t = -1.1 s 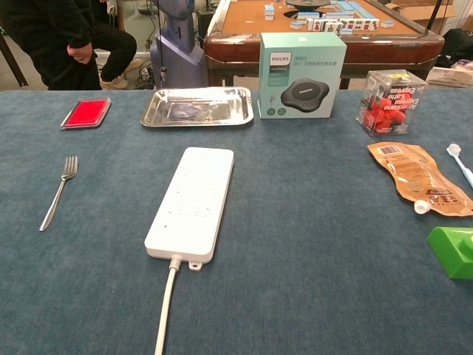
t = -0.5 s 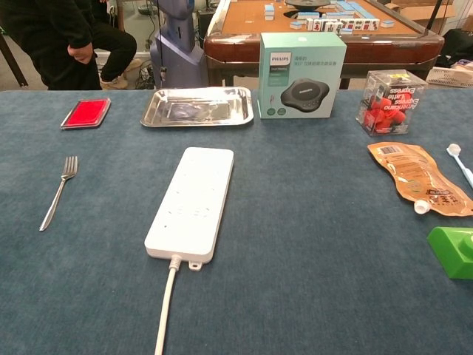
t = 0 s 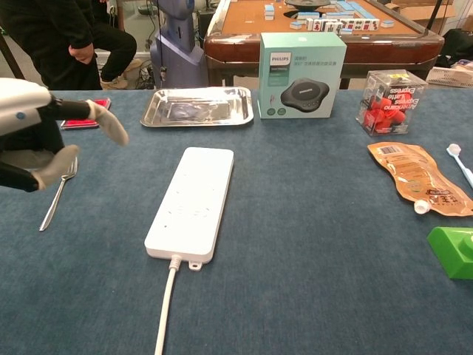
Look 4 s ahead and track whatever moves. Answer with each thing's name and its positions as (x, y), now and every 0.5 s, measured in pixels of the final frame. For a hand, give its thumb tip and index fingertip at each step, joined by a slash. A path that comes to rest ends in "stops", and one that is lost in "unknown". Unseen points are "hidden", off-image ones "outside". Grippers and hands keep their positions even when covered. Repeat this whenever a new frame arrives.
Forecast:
white and black robot hand: (75, 149)/(125, 142) (130, 192)/(170, 188) (139, 211)/(174, 209) (142, 223)/(175, 221) (149, 224)/(181, 223) (150, 230)/(183, 229) (149, 225)/(183, 224) (137, 199)/(172, 195) (23, 129)/(34, 118)
bystander's hand: (70, 50)/(86, 63) (70, 50)/(87, 63) (73, 50)/(90, 62) (76, 50)/(95, 61) (75, 50)/(93, 61) (58, 51)/(76, 61) (30, 51)/(51, 61) (36, 45)/(56, 55) (32, 43)/(52, 53)

